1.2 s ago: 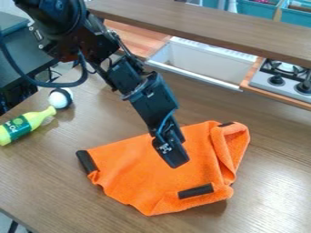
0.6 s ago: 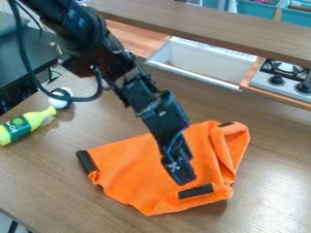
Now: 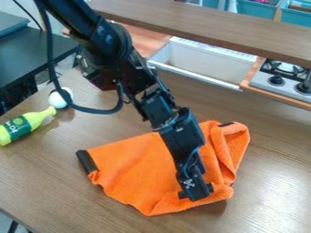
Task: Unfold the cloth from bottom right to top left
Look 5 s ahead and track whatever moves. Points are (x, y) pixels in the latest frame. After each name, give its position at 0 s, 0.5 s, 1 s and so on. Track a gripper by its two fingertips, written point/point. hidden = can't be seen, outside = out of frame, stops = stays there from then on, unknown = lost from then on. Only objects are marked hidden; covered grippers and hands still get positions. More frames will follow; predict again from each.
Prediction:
orange cloth with black tabs: (169, 166) (169, 167) (169, 167) (168, 163) (167, 157) (166, 151) (163, 148) (160, 143) (156, 140) (153, 137) (150, 138)
black robot gripper: (201, 197)/(200, 174) (207, 202)/(207, 187) (211, 202)/(209, 195) (201, 179)/(198, 174) (183, 144)/(180, 139) (166, 112)/(163, 108) (152, 98)/(150, 94) (139, 84)/(136, 81) (135, 77)/(132, 74) (133, 72)/(130, 70) (131, 70)/(129, 67)

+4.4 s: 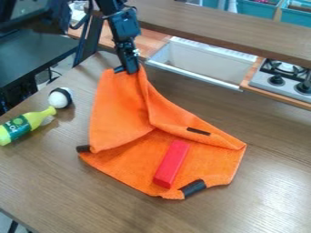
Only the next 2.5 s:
black robot gripper: (133, 73)/(131, 70) (131, 70)/(129, 68) (132, 72)/(130, 69) (136, 78)/(134, 75) (141, 80)/(139, 74) (143, 79)/(141, 70)

